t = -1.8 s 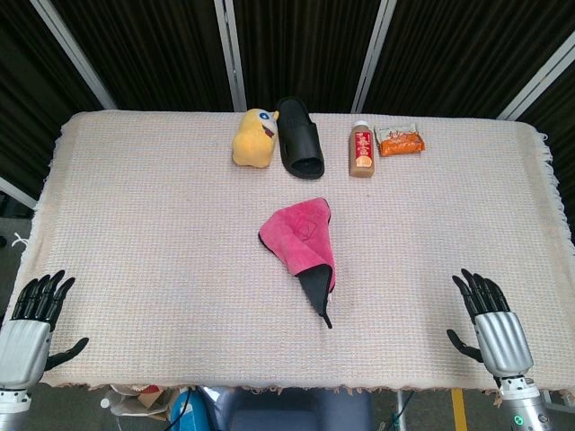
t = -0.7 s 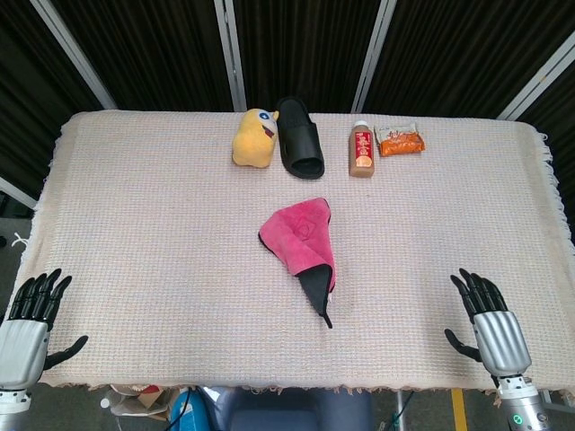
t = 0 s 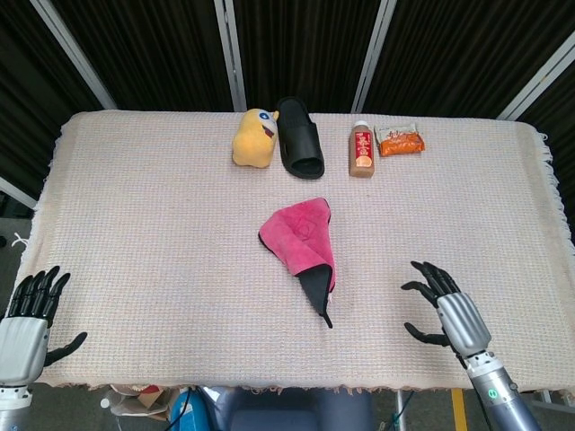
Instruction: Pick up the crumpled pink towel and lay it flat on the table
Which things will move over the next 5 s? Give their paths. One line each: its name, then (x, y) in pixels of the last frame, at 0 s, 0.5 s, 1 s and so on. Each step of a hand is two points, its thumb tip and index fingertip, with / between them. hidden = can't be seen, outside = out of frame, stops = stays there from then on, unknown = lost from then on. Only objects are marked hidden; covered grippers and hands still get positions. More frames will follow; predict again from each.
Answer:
pink and black towel: (303, 246) (303, 246) (303, 246) (303, 246) (302, 246) (302, 246) (302, 247) (302, 246) (302, 240) (306, 229) (305, 219)
left robot hand: (85, 334)/(69, 274) (89, 334)/(73, 274) (90, 333)/(74, 274) (90, 333)/(74, 274) (90, 334)/(74, 274) (91, 334)/(75, 275) (91, 334)/(75, 275) (92, 333)/(75, 274) (96, 331)/(78, 271) (105, 321)/(87, 261) (129, 306)/(115, 247)
right robot hand: (405, 324)/(402, 287) (364, 329)/(357, 295) (340, 323)/(334, 294) (325, 317)/(327, 295) (321, 315)/(324, 295) (319, 312)/(321, 298) (318, 310)/(320, 302) (320, 304)/(321, 297) (321, 276)/(321, 268) (317, 206)/(316, 197) (303, 183)/(300, 170)

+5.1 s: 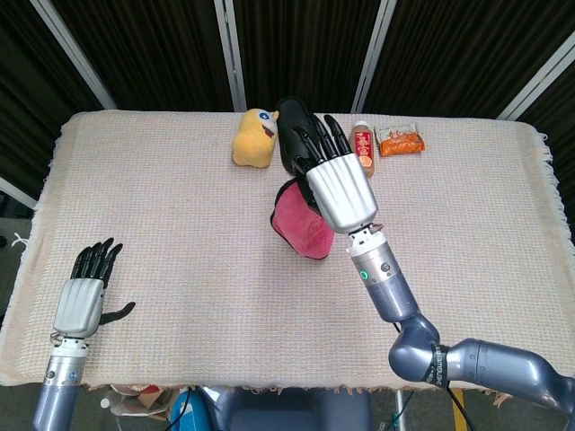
pink and black towel: (304, 217) (300, 220) (302, 217) (304, 216) (304, 216) (304, 216) (305, 217) (307, 218) (309, 220) (310, 216) (304, 202)
left robot hand: (134, 304)/(121, 244) (156, 275)/(145, 214) (202, 246)/(189, 181) (239, 231)/(229, 170) (259, 236)/(259, 196) (273, 233)/(273, 203) (275, 230)/(275, 211) (274, 229)/(275, 216) (276, 227)/(277, 220) (268, 221)/(270, 216) (248, 186)/(250, 181)
right robot hand: (300, 180)/(297, 166) (294, 175)/(291, 162) (302, 170)/(300, 157) (308, 168)/(305, 155) (306, 170)/(304, 157) (309, 169)/(307, 155) (311, 169)/(309, 156) (315, 170)/(312, 157) (318, 173)/(316, 159) (329, 173)/(327, 162) (354, 170)/(353, 162)

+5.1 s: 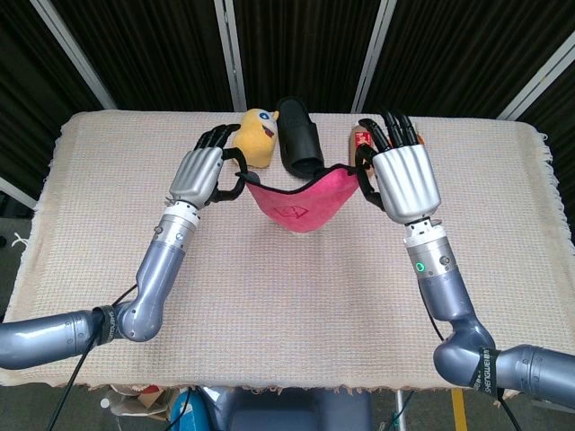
pink and black towel: (303, 198) (308, 188) (318, 178) (327, 179) (325, 212) (323, 238) (321, 245) (319, 254) (315, 260) (314, 264) (312, 281)
left robot hand: (243, 178)/(245, 172) (245, 169)/(246, 163) (257, 156)/(259, 150) (275, 156)/(277, 149) (278, 197)/(281, 191) (274, 236)/(277, 228) (271, 258)/(273, 248) (262, 275)/(264, 264) (254, 287)/(255, 273) (252, 300)/(253, 286) (241, 324)/(260, 267)
right robot hand: (359, 169)/(358, 162) (377, 159)/(376, 152) (387, 151)/(387, 144) (391, 154)/(391, 148) (384, 192)/(383, 186) (374, 230)/(372, 222) (372, 256)/(369, 247) (367, 280)/(365, 271) (366, 297)/(363, 288) (365, 308)/(362, 299) (382, 331)/(362, 279)

